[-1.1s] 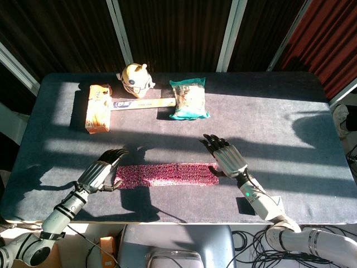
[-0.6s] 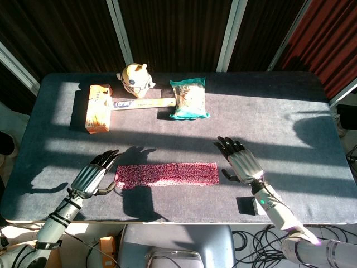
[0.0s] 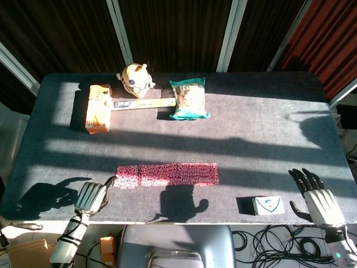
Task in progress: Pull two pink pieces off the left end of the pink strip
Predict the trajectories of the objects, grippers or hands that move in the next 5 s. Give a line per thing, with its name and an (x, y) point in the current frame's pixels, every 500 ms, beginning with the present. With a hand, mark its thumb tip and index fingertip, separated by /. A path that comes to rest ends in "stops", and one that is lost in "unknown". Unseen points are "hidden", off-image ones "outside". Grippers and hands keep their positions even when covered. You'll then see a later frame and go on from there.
pink patterned playing card: (123, 178) (123, 178) (122, 180) (117, 190) (113, 203) (114, 208) stops
pink patterned playing card: (126, 178) (126, 178) (126, 178) (126, 178) (126, 178) (126, 178) (126, 178) (122, 175) (111, 171) (98, 170) (98, 170)
left robot hand: (108, 190)/(116, 178) (116, 188)/(122, 175) (112, 191)/(118, 178) (107, 199)/(114, 188) (105, 204)/(114, 192) (110, 197)/(119, 180) (115, 193)/(122, 177) (113, 192)/(120, 178) (103, 189)/(109, 174) (93, 185)/(96, 169) (91, 188)/(94, 161)

